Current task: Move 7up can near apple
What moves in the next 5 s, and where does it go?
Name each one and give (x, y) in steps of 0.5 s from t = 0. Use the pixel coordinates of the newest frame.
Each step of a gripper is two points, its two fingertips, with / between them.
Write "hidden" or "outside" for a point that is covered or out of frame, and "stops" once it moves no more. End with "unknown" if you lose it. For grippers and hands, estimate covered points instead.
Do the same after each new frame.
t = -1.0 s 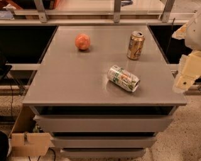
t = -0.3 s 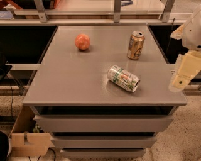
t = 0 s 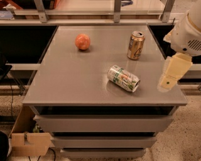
white and green 7up can: (123, 79) (123, 79) (123, 79) (123, 79) (123, 79) (122, 80) (122, 77) (123, 68) (123, 68) (116, 61) (108, 52)
robot gripper with yellow fingers: (161, 89)/(165, 39) (142, 91)/(151, 46) (125, 92)/(139, 54) (117, 94)/(131, 62) (113, 92)/(125, 67) (112, 88)/(121, 70) (113, 84)/(120, 67) (114, 76)/(121, 58) (114, 76)/(121, 58) (109, 69)/(113, 50) (103, 61)/(105, 43)

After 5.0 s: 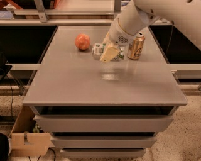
white and green 7up can: (108, 52) (101, 48) (99, 45) (99, 44) (101, 43) (102, 43) (103, 42) (101, 41) (103, 44) stops
robot gripper with yellow fingers: (103, 61)/(105, 43) (96, 56)/(98, 38) (94, 54)/(97, 36) (94, 52)/(97, 36) (96, 51)/(98, 35) (97, 50)/(99, 35) (97, 50)/(100, 35) (96, 49)/(99, 34) (96, 57)/(101, 29) (97, 56)/(101, 27) (98, 53)/(102, 21)

